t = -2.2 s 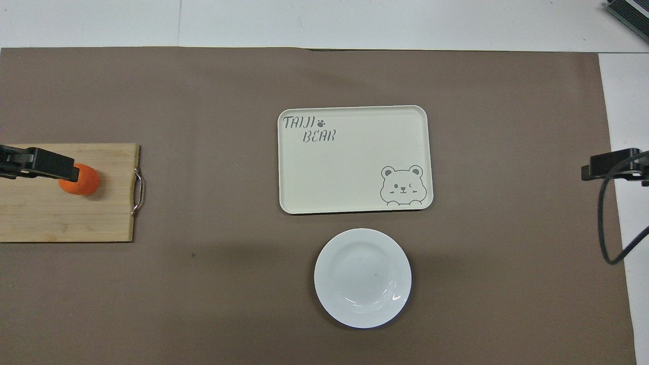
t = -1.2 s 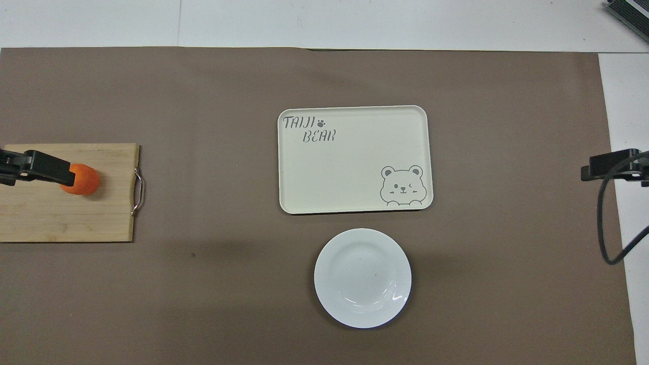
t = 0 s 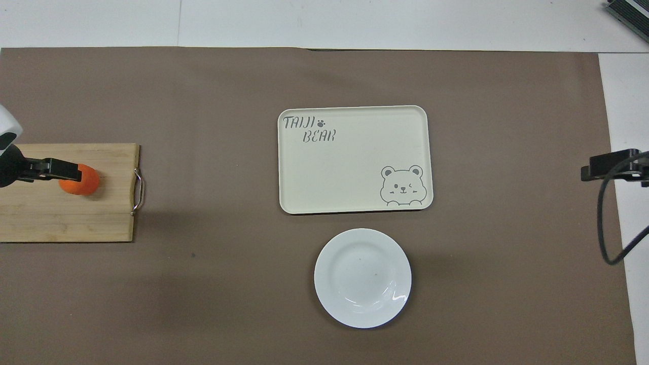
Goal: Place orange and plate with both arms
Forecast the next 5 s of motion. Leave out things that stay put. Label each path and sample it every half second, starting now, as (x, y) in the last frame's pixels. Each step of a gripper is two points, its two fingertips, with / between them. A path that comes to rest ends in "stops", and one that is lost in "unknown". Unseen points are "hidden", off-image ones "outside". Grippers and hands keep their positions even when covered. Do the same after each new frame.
orange: (80, 179) (80, 179) (80, 179) (80, 179) (75, 177) (66, 172) (64, 169) (69, 167) (150, 177) (217, 198) (276, 223)
robot's left gripper: (75, 175)/(30, 176) (85, 175)/(45, 176) (92, 174)/(54, 175) (99, 180)/(67, 181) (96, 178)/(67, 179) (84, 172)/(51, 174) (87, 171)/(48, 174) (97, 169)/(56, 172) (177, 179)/(137, 184) (238, 197)/(201, 202) (302, 219)/(269, 223)

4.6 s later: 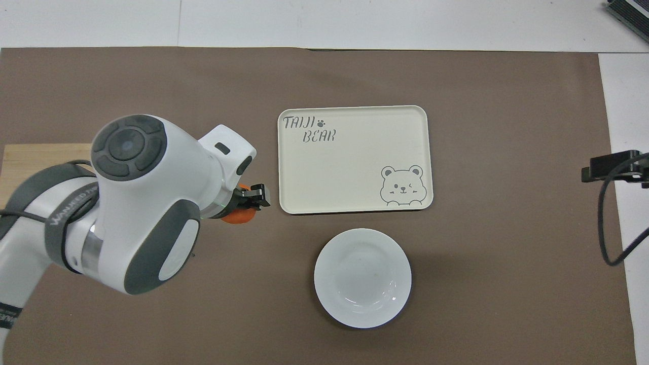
orange: (237, 205) (292, 230) (328, 252) hidden hidden (350, 271) stops
robot's left gripper: (256, 203)/(220, 208) (315, 225)/(282, 228) (348, 249)/(316, 252) (367, 269)/(336, 270) (376, 273)/(341, 276) (353, 241)/(315, 249) (302, 196)/(262, 203) (226, 160)/(185, 166) (182, 157)/(136, 158) (175, 154)/(127, 155) (142, 151)/(94, 153)
robot's right gripper: (644, 181)/(587, 175) (644, 181)/(587, 175) (644, 181)/(587, 176) (644, 181)/(587, 176) (644, 181)/(587, 176) (633, 183)/(579, 177) (567, 194)/(527, 185) (493, 213)/(468, 203) (454, 232)/(437, 226) (432, 257)/(421, 255) (415, 270)/(404, 267)

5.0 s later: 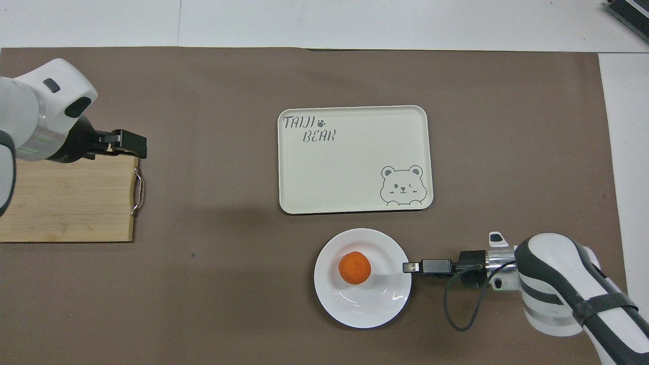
orange: (354, 268) (354, 268) (354, 268) (349, 266) (349, 268) (342, 255) (340, 236) (341, 187) (345, 151) (345, 135) (342, 141)
white round plate: (362, 278) (362, 278) (362, 278) (359, 276) (356, 275) (353, 262) (353, 245) (354, 198) (357, 162) (356, 146) (353, 153)
robot's left gripper: (140, 151)/(92, 153) (70, 148)/(16, 149) (51, 155)/outside (50, 161)/outside (54, 184)/outside stops
robot's right gripper: (414, 270)/(403, 267) (409, 280)/(399, 277) (401, 281)/(391, 278) (392, 279)/(389, 278) (389, 278)/(389, 278) (387, 263)/(386, 263) (388, 247)/(388, 247) (389, 206)/(388, 206) (393, 170)/(393, 169) (389, 156)/(388, 155) (389, 164)/(388, 164)

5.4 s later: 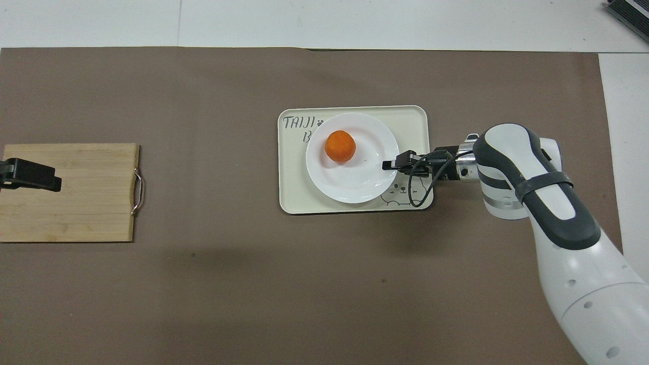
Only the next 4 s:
robot's right gripper: (385, 166)/(384, 166) (397, 169)/(384, 161) (436, 159)/(414, 153) (502, 160)/(468, 156) (576, 177)/(531, 172) (624, 185)/(577, 177) outside/(602, 166) (637, 177)/(582, 173) (643, 176)/(586, 174)

